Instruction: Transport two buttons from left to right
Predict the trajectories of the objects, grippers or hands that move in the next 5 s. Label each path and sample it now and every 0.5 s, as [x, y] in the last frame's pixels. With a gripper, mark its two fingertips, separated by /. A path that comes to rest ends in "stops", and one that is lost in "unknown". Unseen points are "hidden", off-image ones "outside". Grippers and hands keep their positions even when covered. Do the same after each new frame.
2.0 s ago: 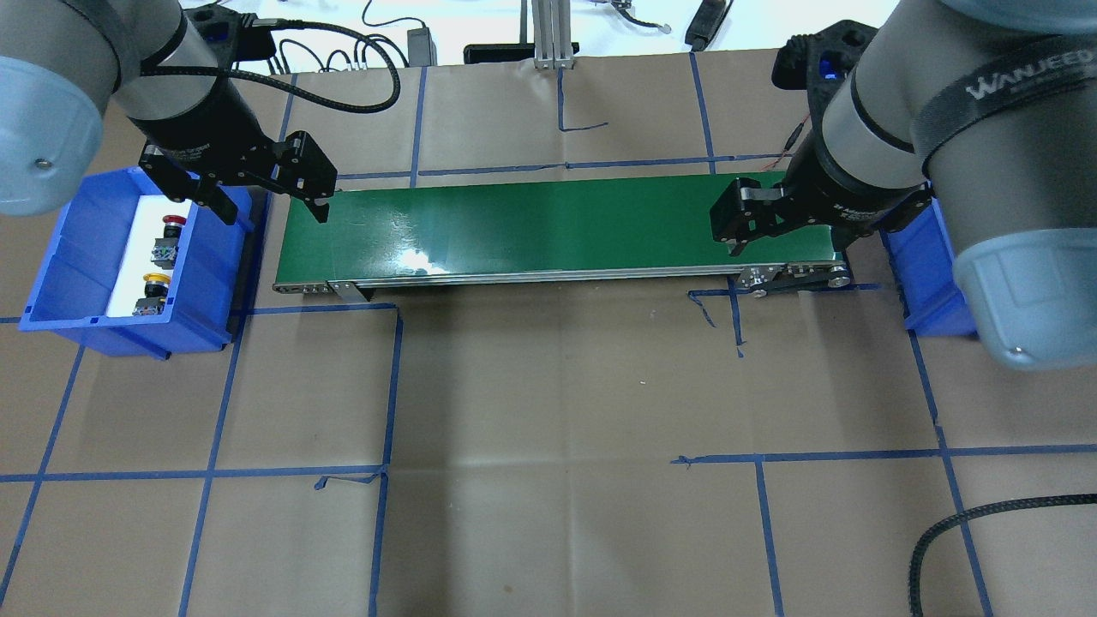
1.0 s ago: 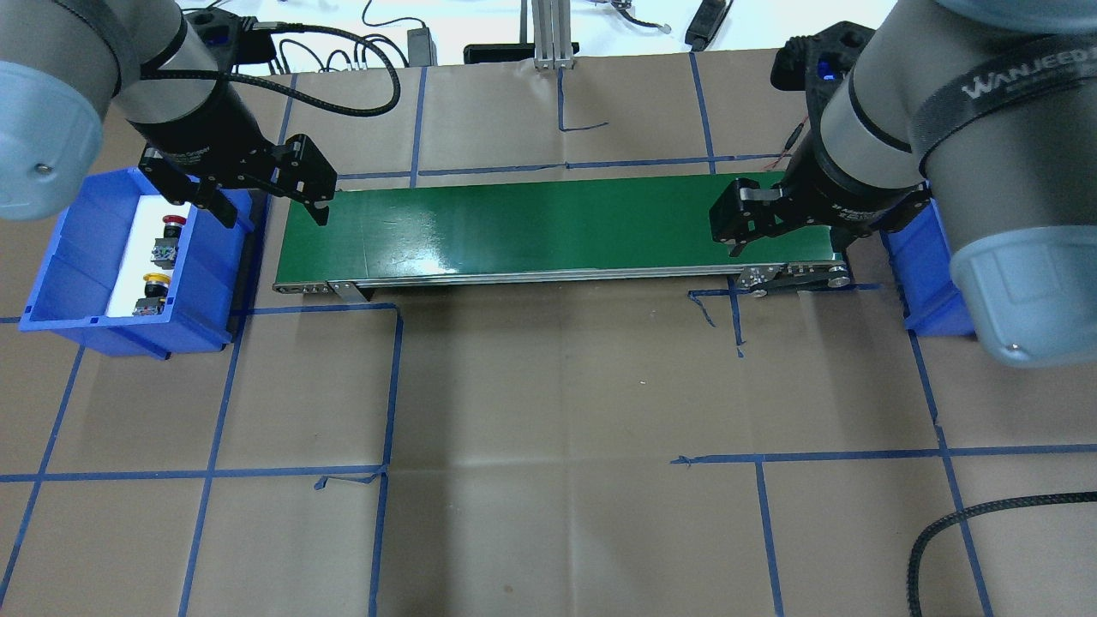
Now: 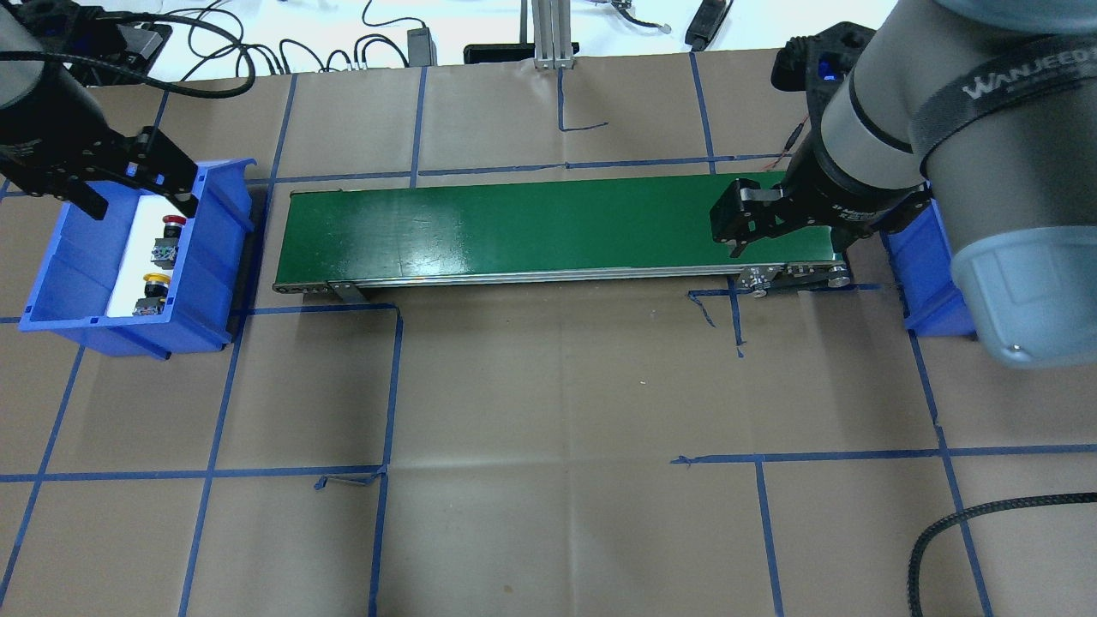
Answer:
yellow-capped push button: [153, 295] [153, 295] [153, 295] [153, 295] [153, 295] [153, 295] [153, 295] [148, 295] [134, 292] [120, 253] [106, 204]
robot's left gripper: [110, 213]/[194, 210] [13, 242]/[93, 235] [6, 245]/[80, 238] [39, 251]/[106, 244] [86, 269]/[147, 263] [116, 291]/[173, 287] [127, 303]/[181, 300] [140, 306]/[167, 303] [129, 295]/[154, 293] [71, 255]/[99, 253] [72, 200]/[100, 201]

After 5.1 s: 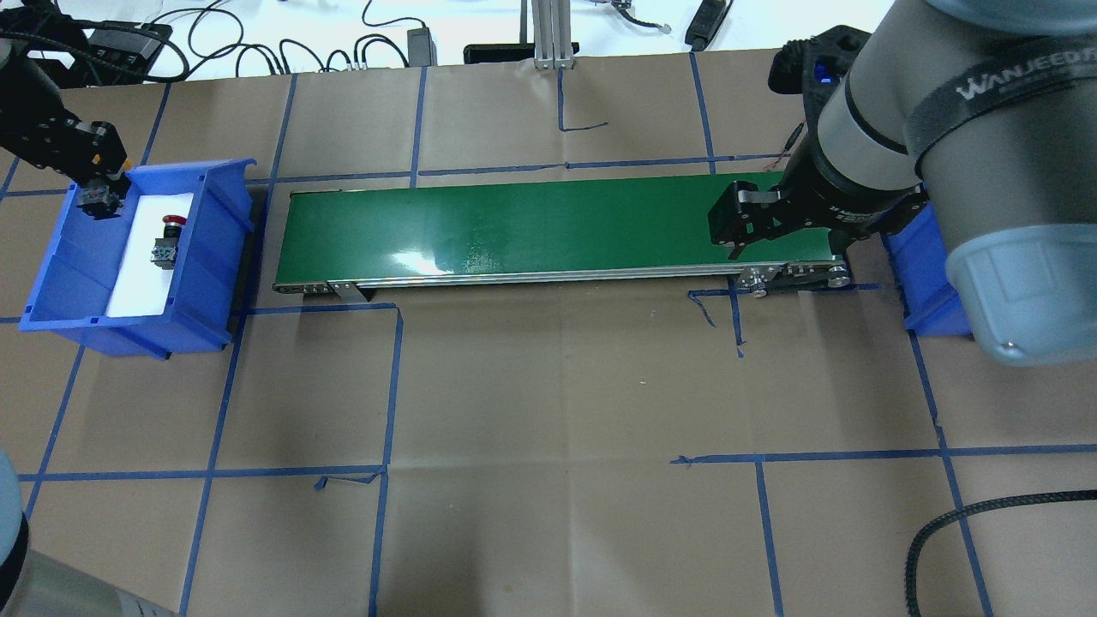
yellow-capped push button: [103, 192] [210, 177] [312, 193] [345, 215] [359, 224] [374, 225] [390, 224] [407, 223] [424, 223] [439, 221] [455, 221]
robot's left gripper: [94, 190]/[121, 192] [202, 172]/[230, 175] [303, 187]/[330, 190] [341, 211]/[366, 214] [341, 218]/[373, 221] [301, 181]/[364, 184] [249, 126]/[318, 128] [142, 125]/[211, 127] [47, 159]/[112, 160] [57, 181]/[119, 182] [102, 212]/[160, 214]

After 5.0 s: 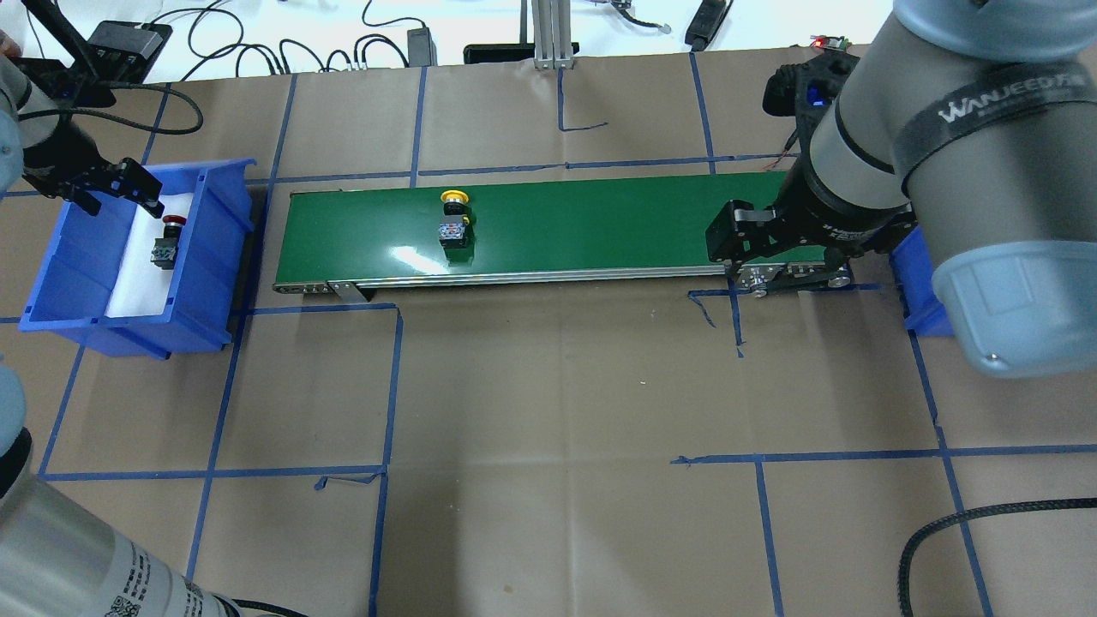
yellow-capped push button: [454, 221] [472, 220] [488, 219] [504, 218] [521, 217] [537, 216] [553, 215] [570, 214] [587, 213] [604, 212] [620, 211]
red-capped push button: [168, 242] [168, 242] [165, 240] [162, 237] [127, 216] [101, 194] [164, 175] [258, 179] [311, 207] [335, 226] [352, 231]
robot's left gripper: [100, 211]/[158, 213] [134, 236]/[189, 237] [142, 244]/[193, 245] [156, 244]/[180, 244] [116, 220]/[143, 220] [81, 197]/[110, 196] [140, 175]/[171, 173] [255, 175]/[286, 173] [302, 209]/[330, 206] [318, 229]/[346, 226] [292, 209]/[353, 203]
robot's right gripper: [731, 266]/[823, 263] [726, 278]/[815, 274] [724, 277]/[811, 274] [724, 277]/[812, 273] [721, 278]/[806, 275] [713, 269]/[794, 266] [708, 273]/[788, 270] [707, 273]/[787, 270] [706, 270]/[786, 267] [697, 237]/[773, 235] [683, 210]/[754, 209]

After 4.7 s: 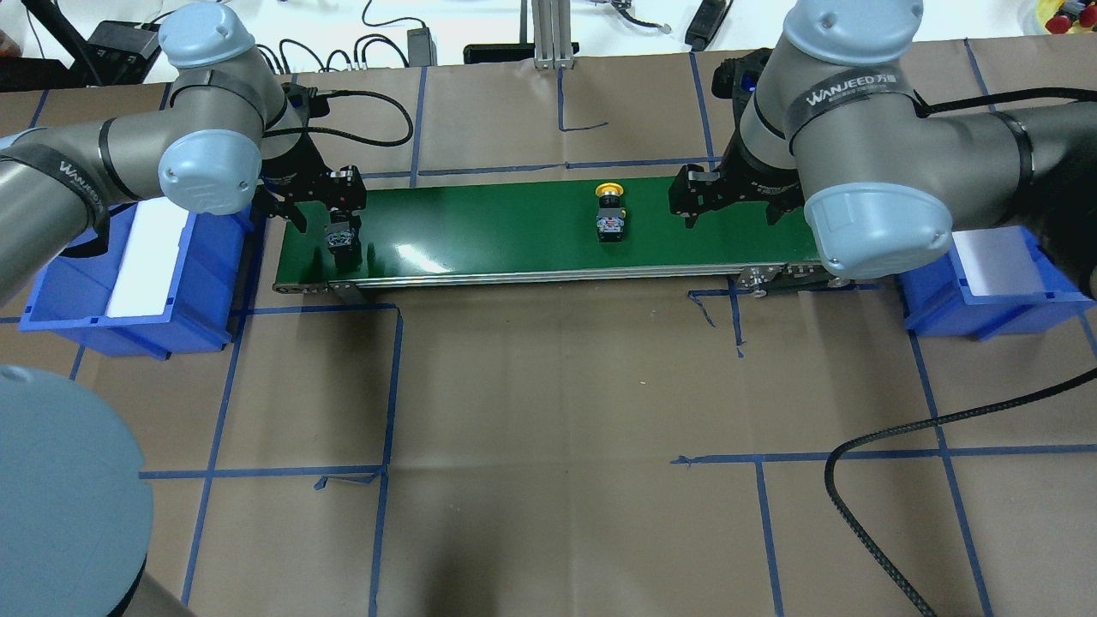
yellow-capped push button: [610, 212] [626, 211] [644, 211] [661, 209] [679, 209] [716, 210] [814, 155] [956, 119] [1055, 153] [1035, 219] [1012, 251]
red-capped push button: [341, 230] [358, 231] [375, 230] [392, 228] [407, 227] [424, 226] [440, 225] [455, 225] [471, 224] [487, 223] [500, 222]
robot's left gripper: [310, 228]/[353, 223] [283, 197]/[347, 191] [272, 178]/[346, 175] [253, 189]/[331, 192] [234, 201]/[315, 203] stops
robot's right gripper: [692, 221]/[766, 219] [673, 205]/[742, 206] [659, 168]/[725, 170] [654, 174]/[716, 177] [652, 195]/[711, 197] [690, 222]/[730, 220] [780, 174]/[809, 169] [939, 113]/[972, 104] [1029, 169]/[1062, 161] [1008, 226]/[1039, 220] [979, 264]/[1009, 260]

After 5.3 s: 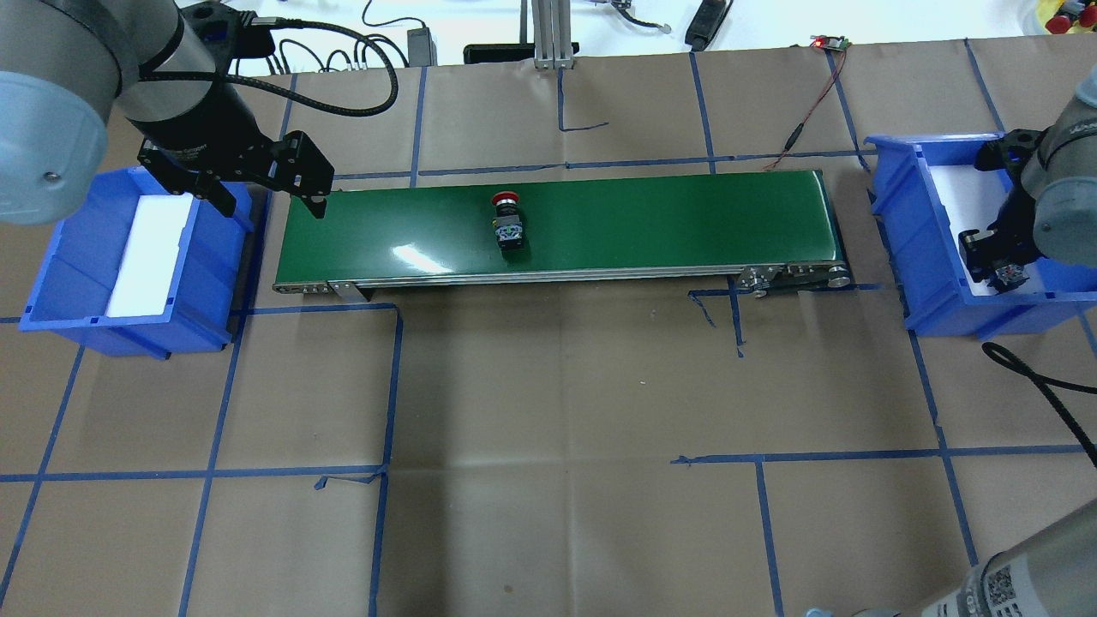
yellow-capped push button: [1004, 266] [991, 269] [983, 268] stops
red-capped push button: [507, 221] [523, 221] [539, 220] [554, 219] [568, 219] [583, 218] [597, 217] [611, 216] [625, 216] [639, 216] [654, 214]
robot's right gripper: [977, 275]/[1006, 271] [974, 277]/[1011, 272] [961, 251]/[1028, 243] [996, 161]/[1074, 155] [944, 82]/[1025, 74] [765, 78]/[838, 79] [699, 119]/[768, 122] [692, 142]/[759, 147] [667, 169]/[734, 174] [646, 193]/[710, 197] [641, 203]/[703, 206]

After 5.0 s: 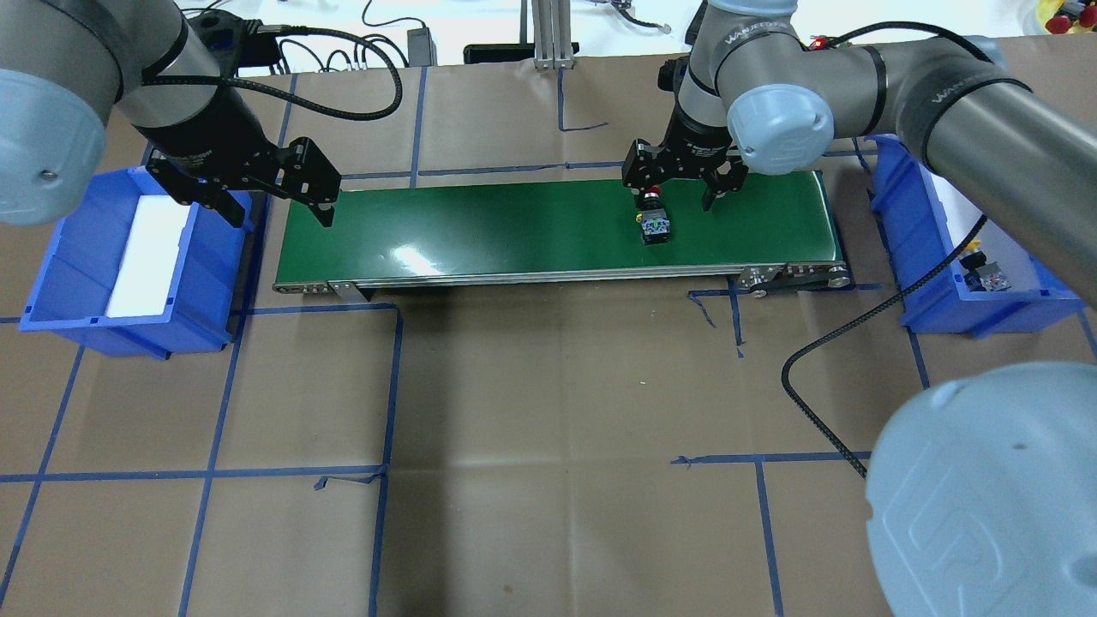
red-capped push button: [653, 214] [669, 214] [687, 213] [764, 167] [925, 118] [1024, 132] [1010, 162] [980, 189] [972, 197] stops
robot's right gripper: [641, 203]/[703, 206] [640, 216]/[699, 219] [663, 227]/[700, 227] [741, 176]/[770, 173] [911, 120]/[946, 115] [1011, 144]/[1044, 140] [984, 169]/[1013, 166] [959, 198]/[986, 196] [955, 207]/[987, 204] [958, 185]/[1022, 178] [986, 140]/[1064, 131]

